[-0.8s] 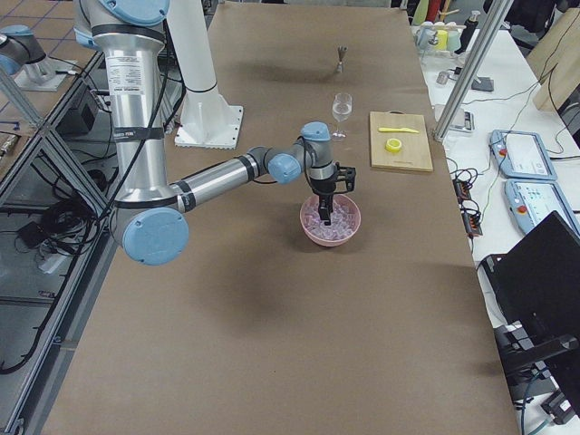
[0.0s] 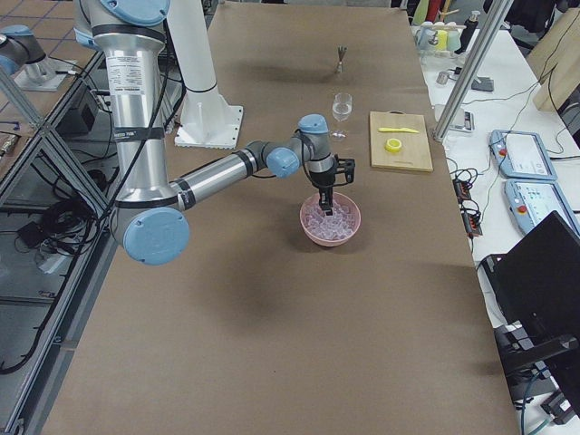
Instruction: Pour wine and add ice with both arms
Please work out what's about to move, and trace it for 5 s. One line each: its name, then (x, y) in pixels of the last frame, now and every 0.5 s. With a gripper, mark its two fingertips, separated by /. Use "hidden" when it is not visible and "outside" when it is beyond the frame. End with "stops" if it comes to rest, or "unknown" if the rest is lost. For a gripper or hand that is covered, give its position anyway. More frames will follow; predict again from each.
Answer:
clear ice cube: (329, 215) (341, 173) (340, 138) (339, 110) (343, 100) (345, 95) (344, 98) (343, 108) (342, 114) hidden hidden
robot's right gripper: (331, 211)/(330, 216) (341, 171)/(341, 176) (344, 131)/(343, 137) (341, 104)/(339, 110) (345, 95)/(343, 99) (348, 93)/(346, 97) (347, 93)/(345, 97) (346, 89)/(342, 97) (341, 84)/(336, 99) (341, 97)/(339, 114) (344, 141)/(346, 161)

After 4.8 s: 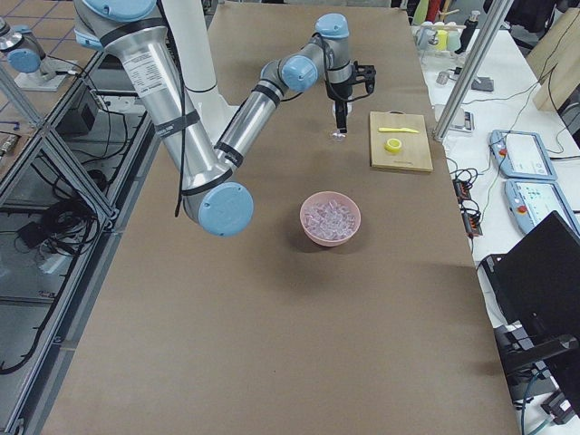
robot's right gripper: (344, 115)/(344, 135) (336, 184)/(341, 205) (313, 244)/(316, 271) (299, 280)/(301, 310) (288, 285)/(287, 316) (292, 276)/(291, 308) (296, 275)/(294, 307) stops

